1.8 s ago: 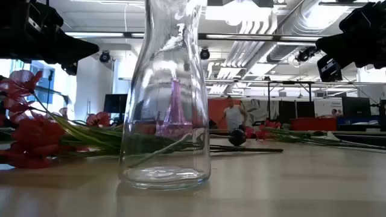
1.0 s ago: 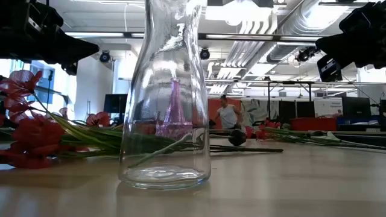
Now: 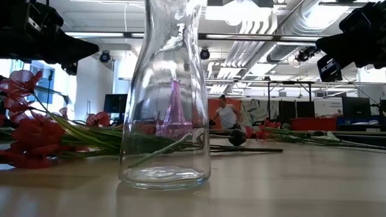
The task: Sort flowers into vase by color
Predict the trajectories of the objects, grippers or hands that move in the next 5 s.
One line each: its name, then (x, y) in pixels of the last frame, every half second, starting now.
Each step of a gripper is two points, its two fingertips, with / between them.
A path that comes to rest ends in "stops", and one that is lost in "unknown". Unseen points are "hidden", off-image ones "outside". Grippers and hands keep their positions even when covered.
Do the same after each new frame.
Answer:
flower with long green stem: (148, 138) (148, 138) (148, 138) (148, 138) (148, 138) (148, 138) (148, 138) (148, 138) (155, 100) (163, 53) (170, 13)
robot's left gripper: (100, 51)/(100, 51) (100, 51)/(100, 51) (100, 41)/(100, 41) (125, 9)/(125, 9) (161, 73)/(161, 73) (155, 123)/(162, 121) (159, 132)/(167, 132) (156, 135)/(157, 135) (170, 93)/(170, 93) outside (175, 19)/(175, 19)

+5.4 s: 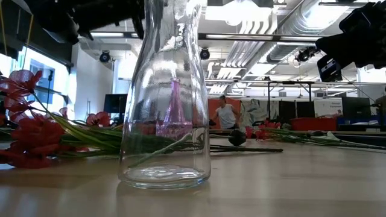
flower with long green stem: (169, 7) hidden hidden hidden (167, 4) (159, 11) (161, 18) (164, 25) (167, 32) stops
robot's left gripper: outside outside outside outside outside outside outside (97, 24)/outside (135, 58)/(144, 42) (160, 54)/(171, 39) (157, 54)/(166, 42)
robot's right gripper: (317, 44)/(317, 44) (317, 44)/(317, 44) (317, 44)/(317, 44) (317, 44)/(317, 44) (317, 44)/(317, 44) (317, 44)/(317, 44) (317, 44)/(317, 44) (317, 44)/(317, 44) (317, 44)/(317, 44) (310, 7)/(310, 7) (298, 66)/(298, 66)

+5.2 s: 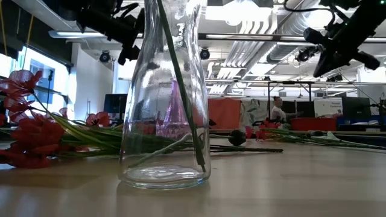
flower with thick leafy stem: (329, 139) (329, 139) (329, 139) (329, 139) (329, 139) (324, 126) (293, 60) (265, 4) hidden (165, 5) (176, 21)
robot's left gripper: (155, 58)/(163, 46) (144, 65)/(152, 56) (144, 66)/(152, 55) (145, 66)/(153, 55) (146, 66)/(153, 55) (155, 28)/(154, 11) outside (143, 7)/outside outside outside (141, 1)/outside
robot's right gripper: (315, 77)/(315, 77) (314, 91)/(314, 91) (319, 117)/(335, 119) (326, 140)/(342, 139) (335, 148)/(348, 147) (324, 134)/(324, 134) (278, 47)/(278, 47) outside outside outside outside

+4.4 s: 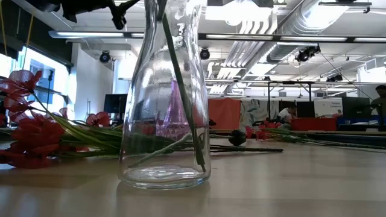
flower with thick leafy stem: (163, 1) (173, 18) (184, 35) (181, 35) (177, 36) stops
flower with dark round head: (202, 141) (202, 141) (202, 141) (202, 141) (202, 141) (202, 141) (202, 141) (202, 141) (222, 87) (248, 15) hidden
robot's left gripper: outside (141, 0)/outside (142, 4)/outside (142, 5)/outside (143, 7)/outside (144, 10)/outside (143, 7)/outside (139, 4)/outside (136, 9)/outside (139, 4)/outside outside
robot's right gripper: outside outside outside outside outside (260, 77)/(276, 95) (216, 109)/(232, 123) (212, 136)/(227, 147) (229, 106)/(229, 107) outside outside

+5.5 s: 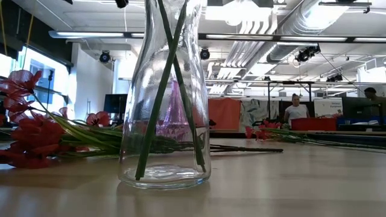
flower with dark round head: hidden hidden (188, 6) (189, 15) (189, 24) (179, 33) stops
robot's left gripper: outside outside outside outside outside outside outside outside (142, 1)/outside (144, 7)/outside (144, 6)/outside
robot's right gripper: outside outside outside outside outside outside outside (253, 58)/(273, 61) (307, 133)/(327, 132) (291, 141)/(310, 142) (293, 146)/(300, 146)

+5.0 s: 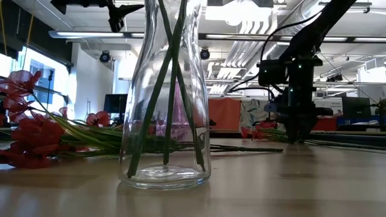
red flower sprig: (292, 136) (252, 93) (212, 50) (183, 18) (189, 36) (195, 52) stops
red flower sprig: (124, 133) (124, 133) (124, 133) (124, 133) (124, 133) (124, 133) (124, 133) (124, 133) (124, 133) (124, 129) (125, 116)
robot's left gripper: (144, 6)/outside outside outside outside outside outside (136, 50)/(143, 35) (85, 121)/(98, 120) (93, 130)/(105, 129) (88, 138)/(94, 139) (128, 78)/(128, 78)
robot's right gripper: (293, 146)/(300, 146) (199, 63)/(199, 63) (179, 18)/(179, 18) (173, 22)/(173, 23) (181, 18)/(184, 38) outside/(206, 21) outside/(228, 13) outside/(234, 3) outside/(235, 5) stops

